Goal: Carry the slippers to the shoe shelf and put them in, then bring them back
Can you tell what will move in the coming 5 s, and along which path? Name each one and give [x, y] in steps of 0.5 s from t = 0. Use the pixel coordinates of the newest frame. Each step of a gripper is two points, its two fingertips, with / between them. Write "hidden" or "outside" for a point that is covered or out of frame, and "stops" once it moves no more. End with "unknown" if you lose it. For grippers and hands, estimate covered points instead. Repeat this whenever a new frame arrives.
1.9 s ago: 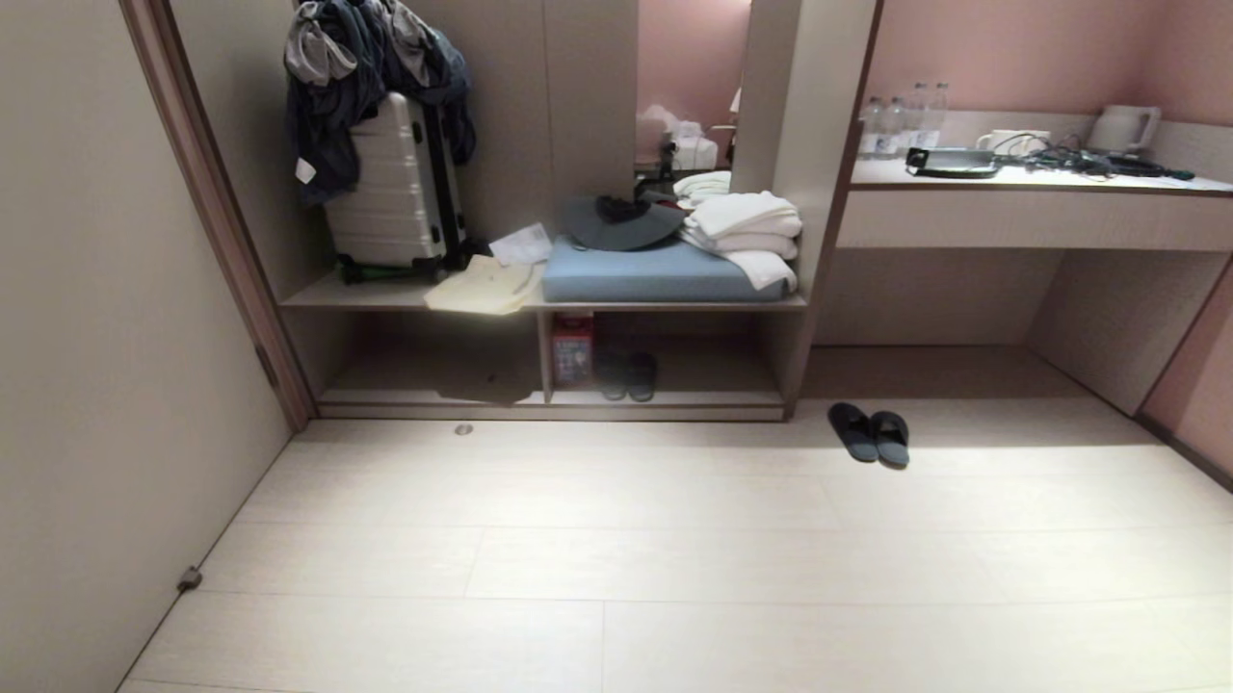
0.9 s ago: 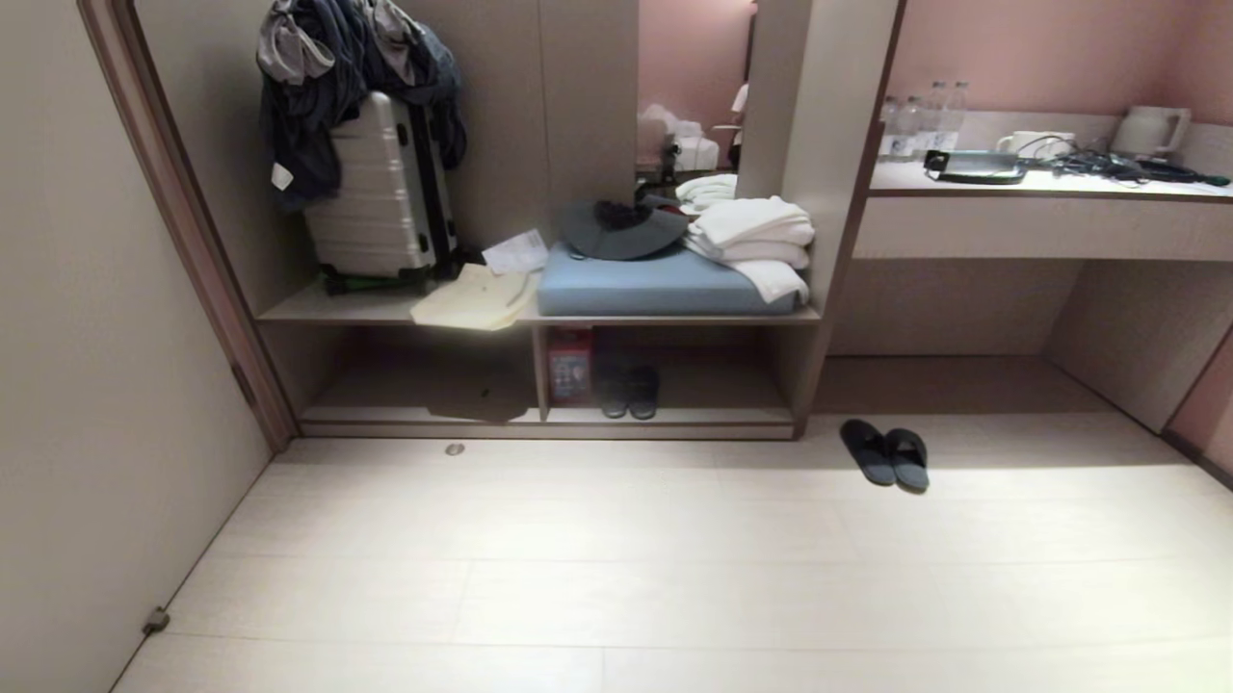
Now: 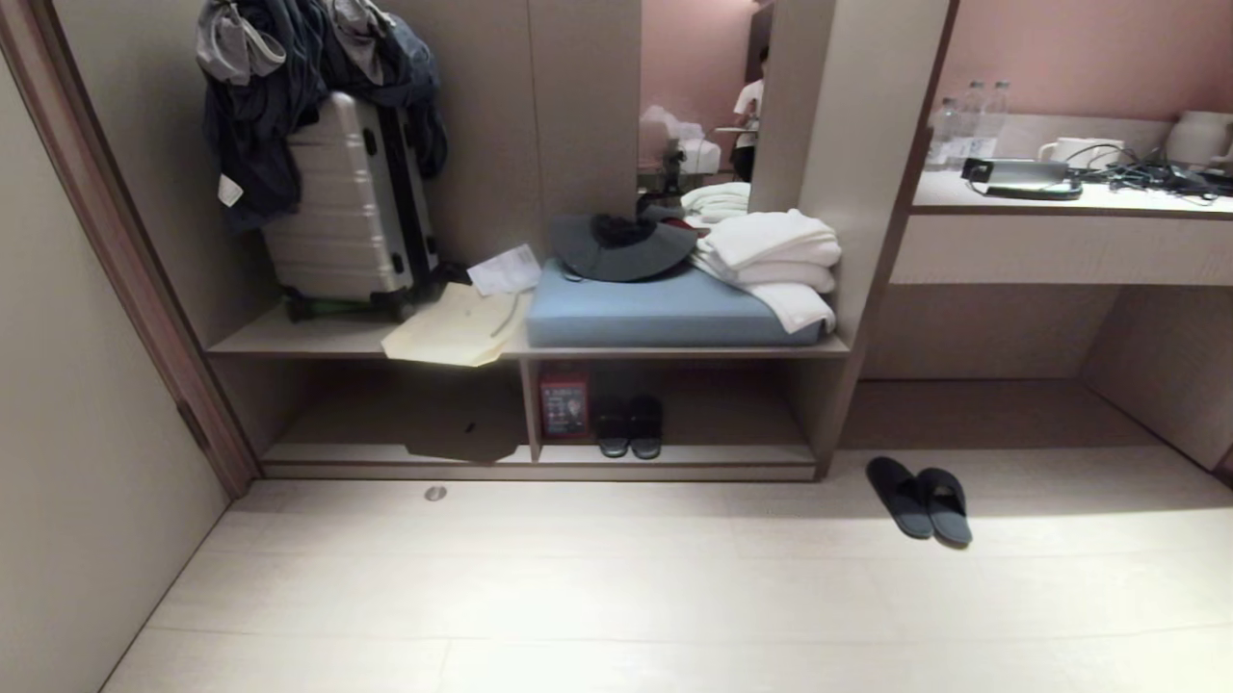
black slipper: [900, 497] [921, 527] [943, 560] [969, 597] [994, 633] [1006, 653] [986, 656] [943, 660] [897, 664] [848, 666] [801, 668]
black slipper: [944, 506] [970, 537] [996, 571] [1026, 610] [1056, 648] [1070, 669] [1051, 671] [1008, 675] [963, 680] [915, 684] [866, 686]

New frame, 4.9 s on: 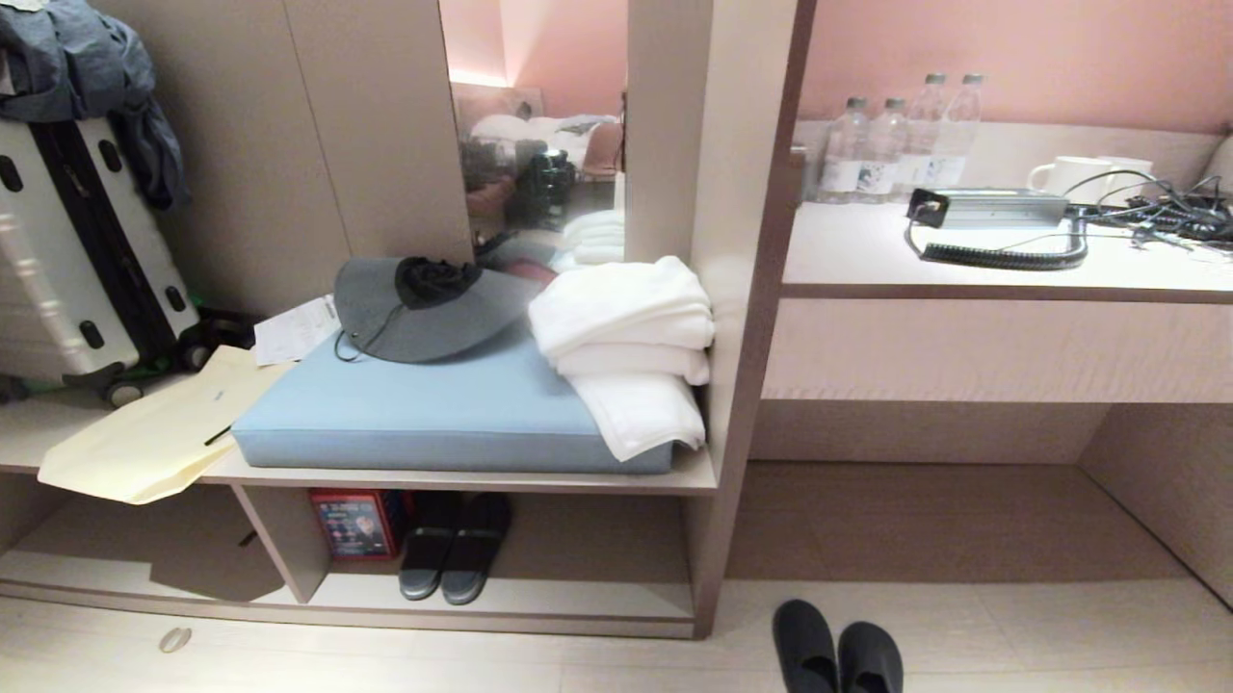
black slipper: [807, 668] [780, 668] [775, 665] [776, 642] [776, 617] [779, 590] [784, 564] [789, 538] [796, 513] [807, 489] [819, 466]
black slipper: [873, 685] [843, 686] [839, 684] [838, 665] [838, 640] [841, 613] [846, 588] [852, 563] [862, 539] [875, 516] [888, 493]

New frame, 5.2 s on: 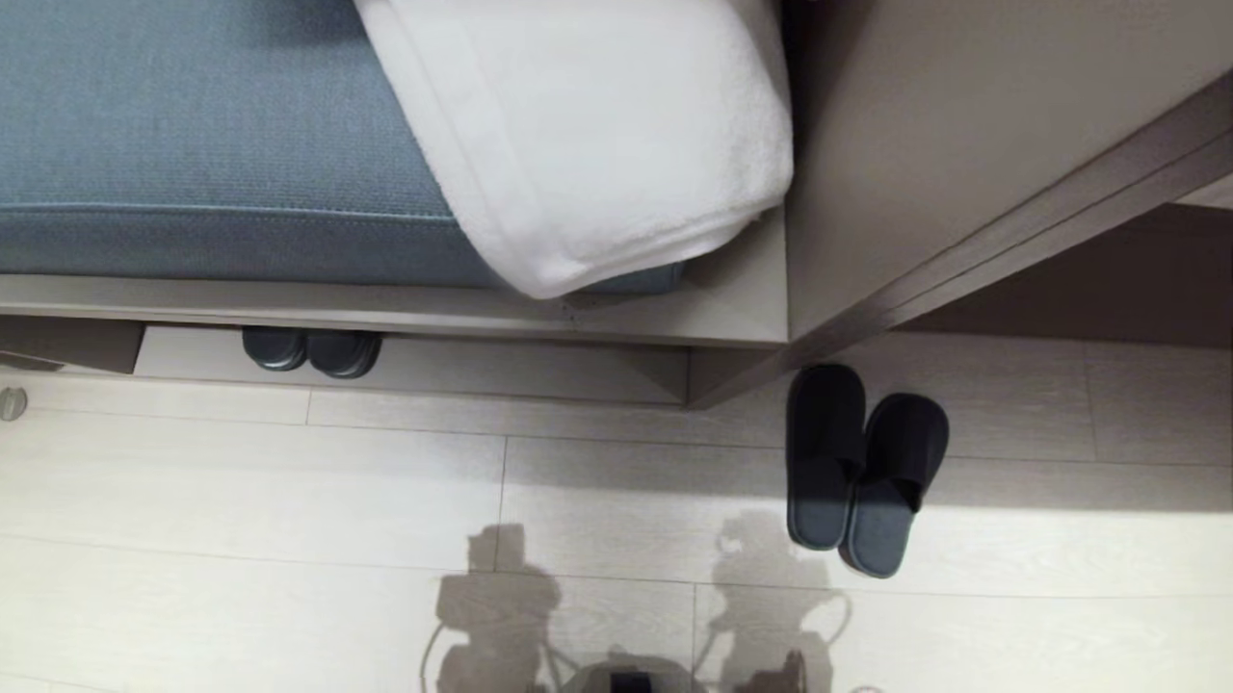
black slipper: [825, 456] [840, 436] [848, 426] [852, 421] stops
black slipper: [894, 483] [914, 463] [924, 454] [929, 450] [932, 447] [932, 447] [932, 447] [932, 447] [932, 447] [933, 441] [934, 431]
robot's right gripper: outside outside outside outside [1053, 494]/[1057, 494] [982, 506]/[985, 505] [948, 540]/[952, 539] [905, 519]/[959, 505] [886, 492]/[958, 475] [889, 486]/[969, 476] [867, 440]/[948, 437]

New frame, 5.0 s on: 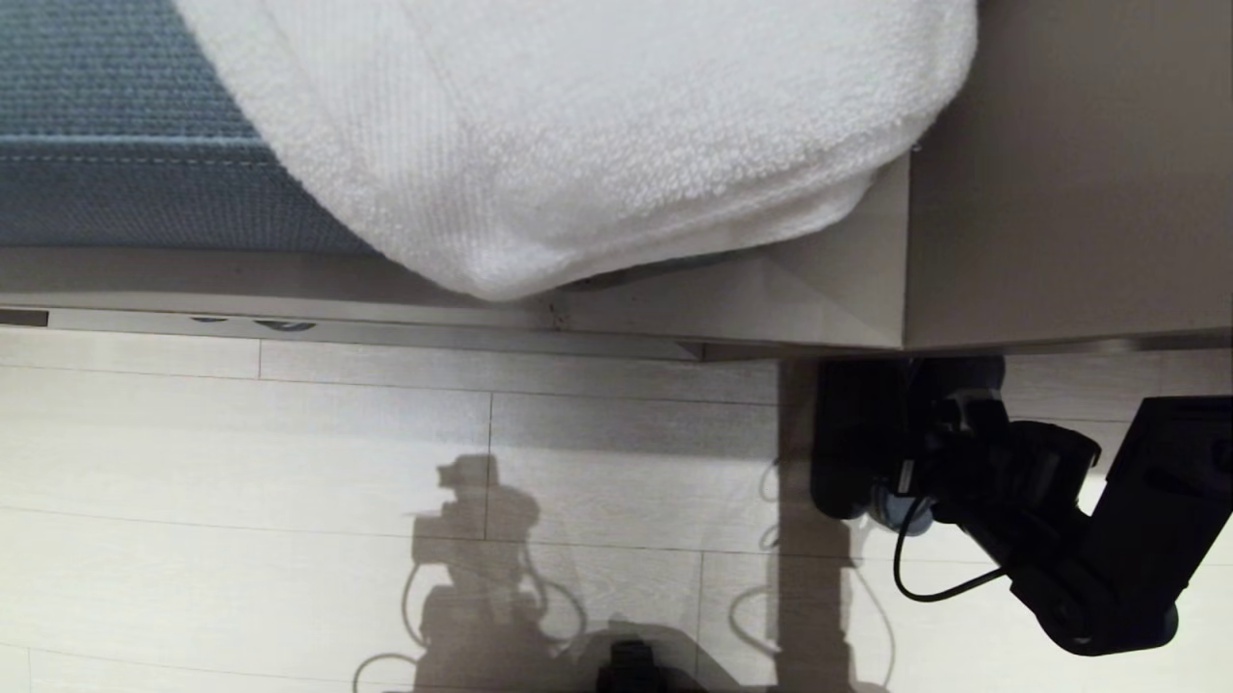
black slipper: [855, 418] [855, 418] [855, 416] [858, 416] [861, 416] [869, 415] [886, 414] [914, 478] [943, 529] [1008, 517] [1129, 542]
black slipper: [934, 431] [935, 431] [942, 427] [943, 423] [944, 418] [953, 415] [979, 400] [1000, 463] [1026, 512] [1060, 481] hidden
robot's right gripper: [867, 440]/[948, 437] [866, 437]/[948, 434] [877, 430]/[961, 426] [873, 425]/[956, 420] [880, 412]/[927, 409] [895, 412]/[898, 412] [924, 399]/[926, 399] [949, 481]/[952, 481] [976, 507]/[979, 507] [1036, 474]/[1040, 473] [1129, 480]/[1133, 479]

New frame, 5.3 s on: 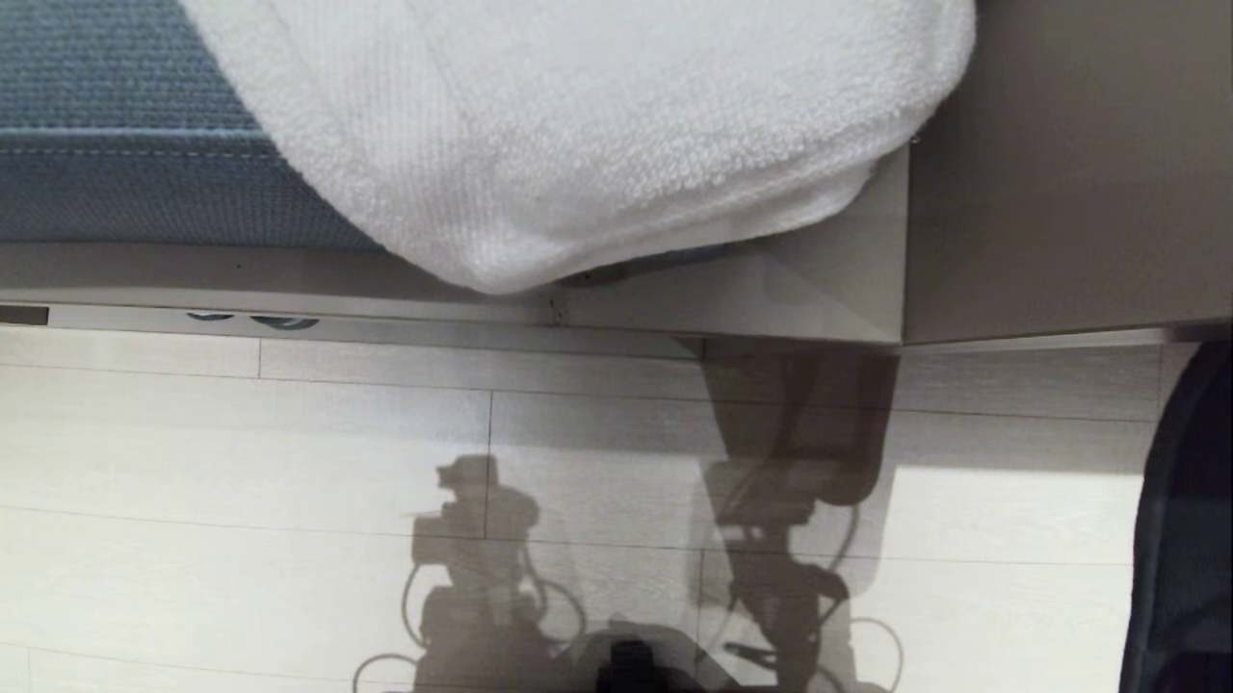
black slipper: [1210, 558] hidden [1216, 658] stops

